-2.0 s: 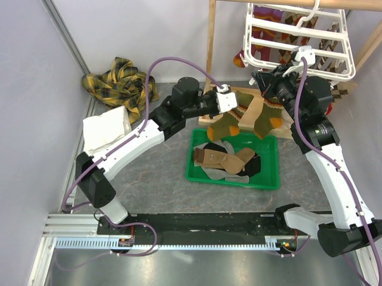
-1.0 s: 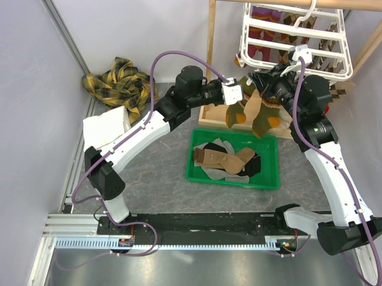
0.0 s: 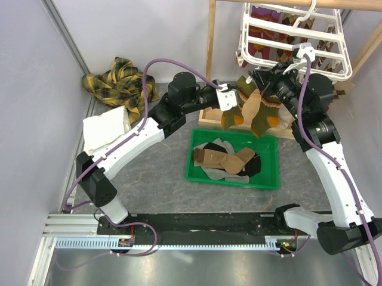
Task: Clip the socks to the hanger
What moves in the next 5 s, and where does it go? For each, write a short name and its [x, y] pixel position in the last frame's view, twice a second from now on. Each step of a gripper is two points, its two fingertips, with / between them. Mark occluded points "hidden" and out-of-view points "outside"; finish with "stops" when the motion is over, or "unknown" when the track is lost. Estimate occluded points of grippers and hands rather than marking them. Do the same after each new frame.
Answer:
olive sock with orange heel and toe: [238, 104] [236, 100] [241, 105] [239, 98] [239, 105] [240, 105] [242, 103] [244, 95] [246, 100] [245, 97] [254, 108]
robot's left gripper: [238, 87]/[238, 87] [239, 82]/[239, 82] [244, 84]/[244, 84] [244, 77]/[244, 77] [245, 77]/[245, 79] [235, 67]/[243, 84] [226, 51]/[239, 69] [232, 44]/[242, 57] [238, 47]/[244, 55] [241, 51]/[243, 53] [252, 66]/[252, 66]
robot's right gripper: [253, 71]/[253, 71] [252, 70]/[252, 70] [252, 70]/[252, 70] [252, 70]/[252, 70] [243, 75]/[255, 73] [247, 76]/[268, 72] [258, 76]/[282, 76] [259, 77]/[283, 76] stops

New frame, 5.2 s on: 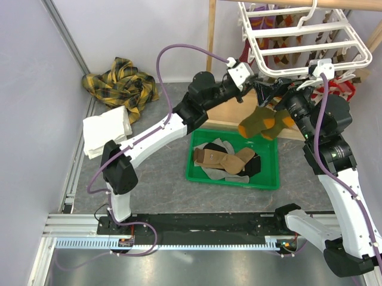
white clip hanger: [302, 35] [301, 34] [302, 35] [308, 36] [308, 37] [311, 37] [307, 37] stops
olive sock with orange heel and toe: [259, 116] [277, 122] [263, 121] [280, 122] [267, 117] [264, 119] [267, 118] stops
olive sock with orange heel and toe: [279, 117] [287, 119] [280, 117] [293, 118] [286, 115] stops
robot's left gripper: [261, 77]/[261, 77] [262, 85]/[262, 85] [262, 86]/[262, 86] [264, 87]/[264, 87] [262, 85]/[262, 85] [261, 86]/[261, 86] [258, 97]/[269, 110] [219, 121]/[239, 129] [201, 150]/[218, 147] [200, 155]/[208, 151] [203, 156]/[205, 155]
robot's right gripper: [256, 81]/[279, 78] [256, 84]/[279, 83] [256, 81]/[276, 81] [257, 74]/[276, 75] [254, 76]/[269, 75] [257, 75]/[262, 75] [262, 70]/[262, 70] [263, 71]/[263, 71] [263, 73]/[263, 73] stops

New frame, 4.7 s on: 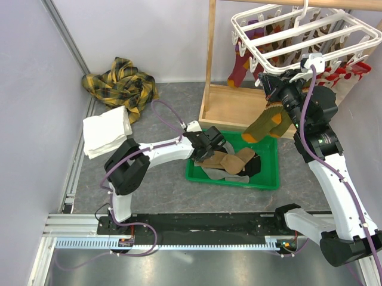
white clip hanger: [305, 38] [305, 38] [305, 38] [305, 38] [305, 38] [304, 38] [305, 37] [306, 37] [306, 37] [302, 36] [297, 35]
brown sock: [220, 160] [221, 159] [223, 157] [226, 144] [231, 125] [239, 117] [243, 113] [246, 109] [247, 107] [248, 107] [245, 104]
robot's left gripper: [200, 157]/[207, 153] [204, 155]/[204, 155] [206, 144]/[206, 144] [207, 127]/[207, 127] [222, 105]/[222, 105] [238, 97]/[238, 97] [247, 93]/[247, 93] [249, 88]/[249, 88] [251, 84]/[251, 84] [252, 84]/[252, 84] [252, 79]/[254, 86]
robot's right gripper: [264, 74]/[264, 74] [264, 74]/[264, 74] [264, 74]/[264, 74] [264, 74]/[264, 74] [264, 74]/[264, 74] [263, 73]/[263, 73] [262, 73]/[262, 73] [260, 73]/[260, 73] [259, 72]/[259, 72] [253, 75]/[261, 74] [249, 77]/[268, 75]

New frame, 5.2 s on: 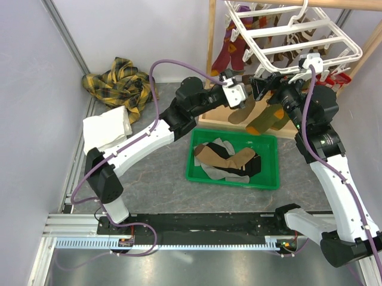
white clip hanger: [294, 35] [294, 35] [293, 35] [292, 35] [292, 36] [293, 36] [294, 37] [291, 37] [288, 37] [286, 38] [283, 38]
olive sock with orange heel and toe: [267, 116] [274, 122] [278, 122] [278, 123] [277, 123] [275, 124] [280, 125] [284, 127] [286, 130] [287, 134] [286, 131]
olive sock with orange heel and toe: [284, 114] [288, 119] [288, 119] [288, 120] [287, 120] [286, 120] [290, 121] [292, 123] [293, 125] stops
brown sock: [244, 102] [255, 107] [258, 110] [260, 111] [260, 110] [259, 110] [265, 112] [269, 115] [269, 119] [271, 121] [270, 122]
robot's left gripper: [245, 71]/[253, 90] [230, 61]/[242, 82] [241, 50]/[253, 68] [253, 55]/[264, 72] [256, 57]/[261, 62] [258, 59]/[260, 61] [266, 70]/[268, 72] [264, 77]/[266, 79] [263, 80]/[265, 82] [262, 82]/[264, 83] [263, 85]/[264, 86]
robot's right gripper: [252, 78]/[272, 76] [259, 78]/[283, 78] [261, 78]/[285, 79] [262, 79]/[286, 79] [263, 79]/[287, 79] [264, 80]/[288, 79] [256, 78]/[278, 74] [254, 71]/[274, 70] [255, 71]/[272, 71] [256, 76]/[271, 77] [260, 78]/[274, 81]

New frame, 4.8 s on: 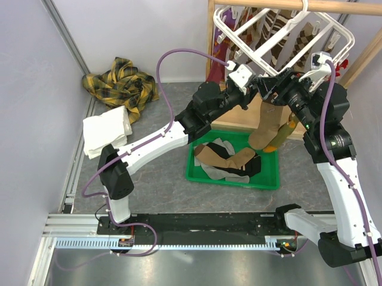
white clip hanger: [284, 38] [281, 38] [275, 38] [277, 39] [277, 39] [278, 38] stops
olive sock with orange heel and toe: [284, 131] [288, 131] [289, 132] [294, 129] [294, 124] [295, 120] [300, 117] [299, 121] [300, 120] [297, 124] [298, 122]
olive sock with orange heel and toe: [292, 126] [292, 127] [294, 127] [299, 124] [299, 121] [301, 119] stops
brown sock: [267, 122] [274, 122] [275, 124] [281, 122] [282, 119] [283, 115] [286, 110] [284, 114] [285, 112] [281, 118] [283, 115]
robot's left gripper: [262, 83]/[263, 85] [265, 86]/[267, 88] [268, 84]/[270, 86] [273, 85]/[274, 87] [275, 85]/[276, 87] [271, 88]/[276, 97] [245, 109]/[261, 124] [207, 138]/[227, 138] [199, 152]/[211, 148] [198, 153]/[203, 151] [201, 149]/[201, 149]
robot's right gripper: [258, 78]/[272, 80] [260, 78]/[274, 80] [266, 78]/[280, 82] [271, 75]/[284, 79] [270, 73]/[279, 75] [274, 74]/[277, 75] [281, 67]/[284, 67] [282, 68]/[285, 69] stops

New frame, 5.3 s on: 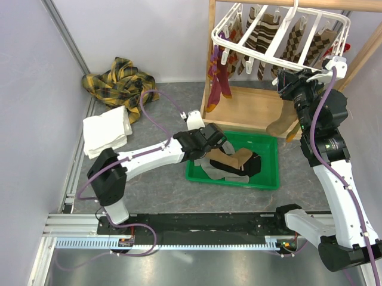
brown sock: [227, 154] [219, 142] [224, 138] [233, 159] [234, 170] [233, 170] [233, 170] [233, 169] [231, 156] [234, 136] [250, 118]
robot's left gripper: [204, 143]/[204, 143] [205, 125]/[205, 125] [224, 118]/[224, 118] [239, 157]/[241, 159] [232, 161]/[240, 167] [230, 159]/[232, 161] [229, 158]/[234, 160] [231, 162]/[231, 162] [231, 141]/[231, 141] [239, 120]/[239, 120] [254, 102]/[254, 102]
robot's right gripper: [281, 70]/[285, 71] [281, 70]/[285, 71] [280, 70]/[284, 71] [280, 70]/[284, 71] [280, 70]/[284, 71] [280, 70]/[284, 71] [280, 70]/[284, 71] [279, 70]/[282, 71] [278, 71]/[282, 71] [276, 71]/[280, 71] [274, 71]/[277, 72]

